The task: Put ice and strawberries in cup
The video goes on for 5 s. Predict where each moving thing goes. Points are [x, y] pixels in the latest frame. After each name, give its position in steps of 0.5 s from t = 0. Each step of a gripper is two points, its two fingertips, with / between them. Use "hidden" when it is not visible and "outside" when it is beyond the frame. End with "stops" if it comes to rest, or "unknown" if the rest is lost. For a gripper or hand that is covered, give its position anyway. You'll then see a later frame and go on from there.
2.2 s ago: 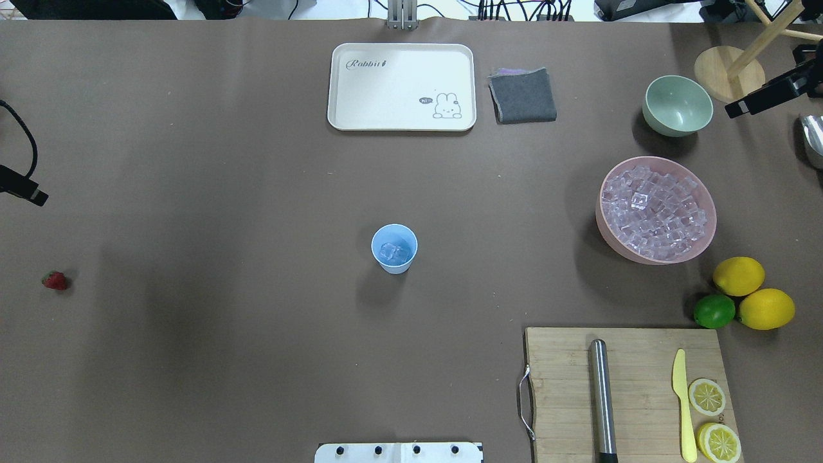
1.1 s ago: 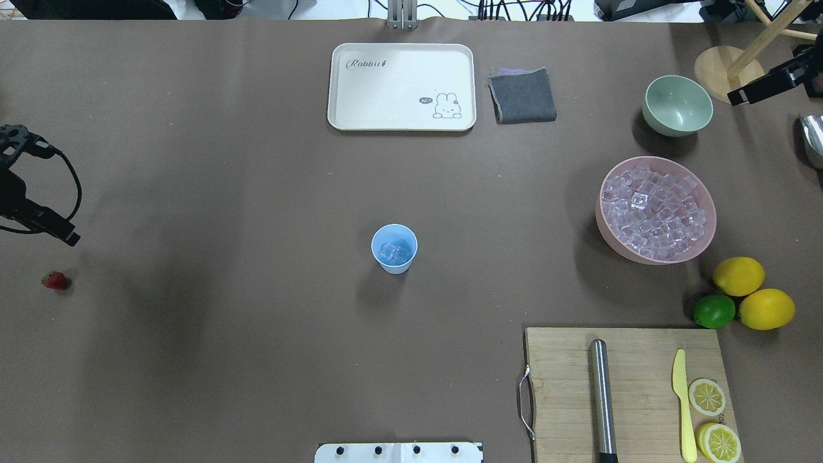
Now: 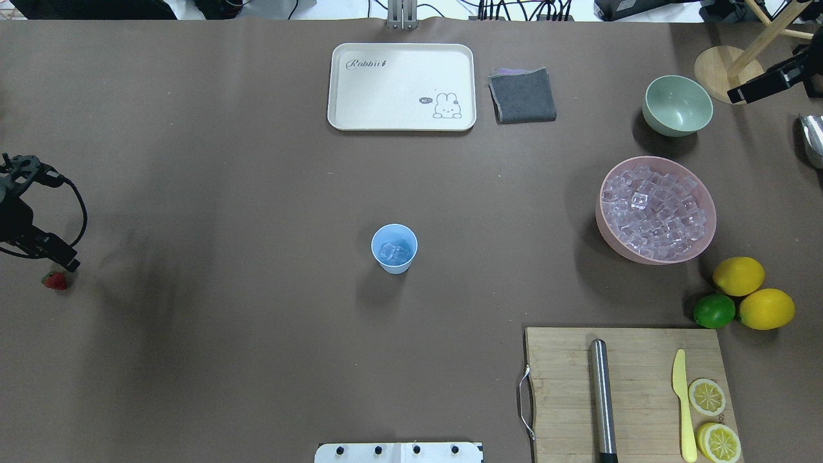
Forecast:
red strawberry: [55, 280] [55, 280] [55, 280] [55, 280] [55, 280] [59, 275] [69, 236] [112, 182] [192, 149] [266, 158] [336, 180]
robot's left gripper: [39, 253]/[75, 267] [44, 262]/[78, 276] [38, 270]/[72, 283] [48, 274]/[69, 283] [54, 276]/[68, 281] [58, 271]/[71, 276] [69, 234]/[82, 239] [111, 178]/[124, 184] [192, 138]/[205, 144] [283, 137]/[296, 145] [339, 159]/[352, 167]
robot's right gripper: [731, 96]/[773, 72] [727, 99]/[769, 74] [723, 101]/[765, 76] [721, 104]/[763, 79] [719, 103]/[761, 77] [718, 101]/[760, 76] [713, 103]/[755, 78] [711, 109]/[752, 84] [721, 116]/[763, 93] [733, 120]/[776, 99] [738, 125]/[781, 105]

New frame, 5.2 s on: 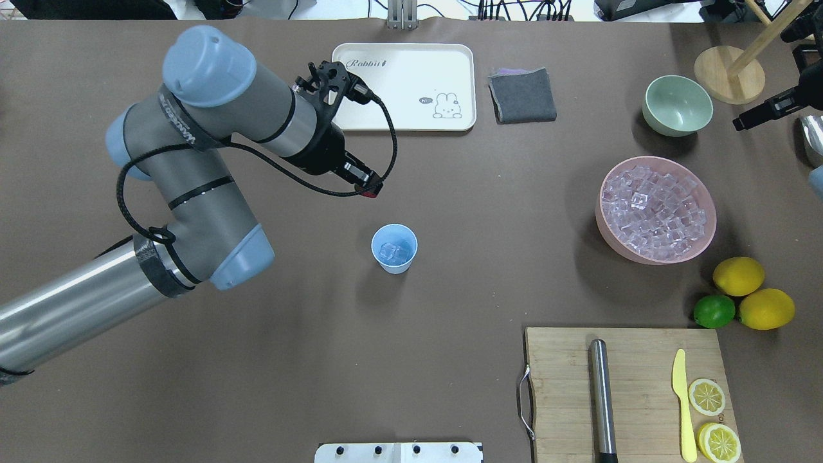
red strawberry: [369, 190] [398, 231] [397, 241] [404, 256] stops
robot's left gripper: [365, 180]/[378, 188] [393, 219]/[406, 228] [387, 227]/[400, 236] [383, 226]/[406, 242] [376, 216]/[411, 241] [337, 166]/[372, 187] [272, 111]/[308, 129] [185, 61]/[221, 77] [99, 24]/[140, 36] outside/[37, 20] outside
robot's right gripper: [738, 124]/[781, 105] [738, 125]/[781, 106] [740, 124]/[784, 105] [740, 124]/[784, 105] [741, 124]/[785, 105] [748, 123]/[792, 105] [785, 111]/outside [820, 96]/outside outside outside [818, 87]/outside

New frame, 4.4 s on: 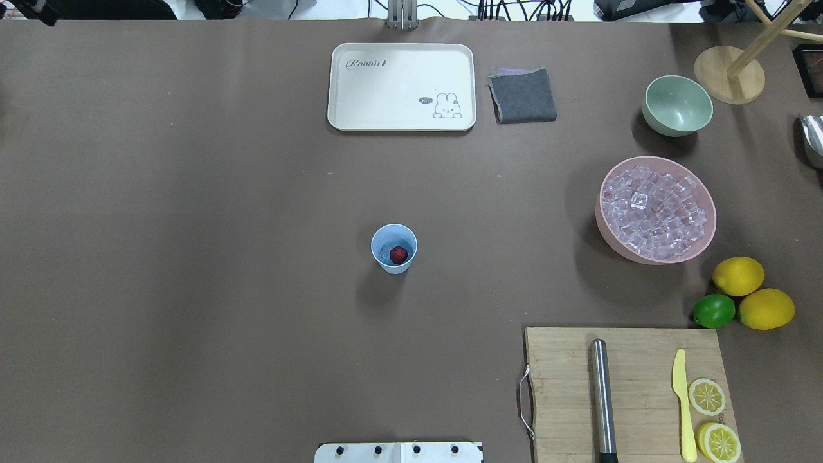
robot's left gripper: [8, 15]/[55, 22] outside outside outside outside outside outside outside outside outside outside
robot's right gripper: outside [821, 86]/outside [810, 86]/outside [795, 89]/outside [791, 89]/outside [791, 92]/outside [791, 91]/outside [787, 92]/outside [785, 95]/outside [782, 98]/outside [784, 104]/outside

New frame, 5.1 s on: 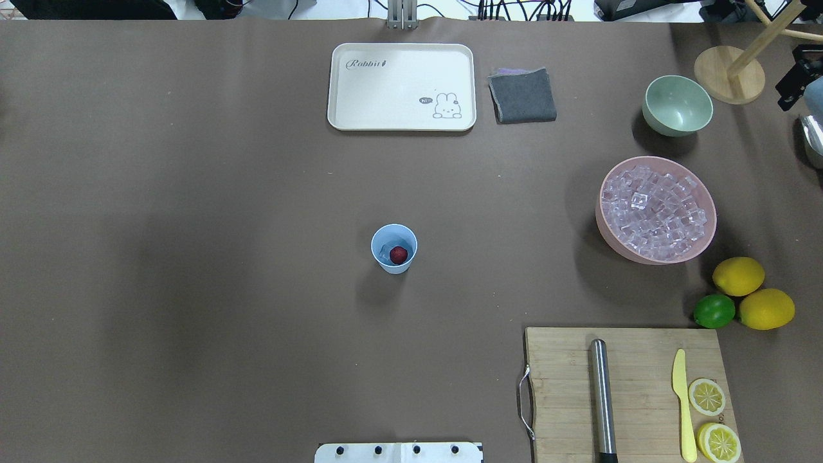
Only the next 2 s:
robot's right gripper: [785, 106]/outside [788, 110]/outside [800, 110]/outside [812, 129]/outside [817, 131]/outside

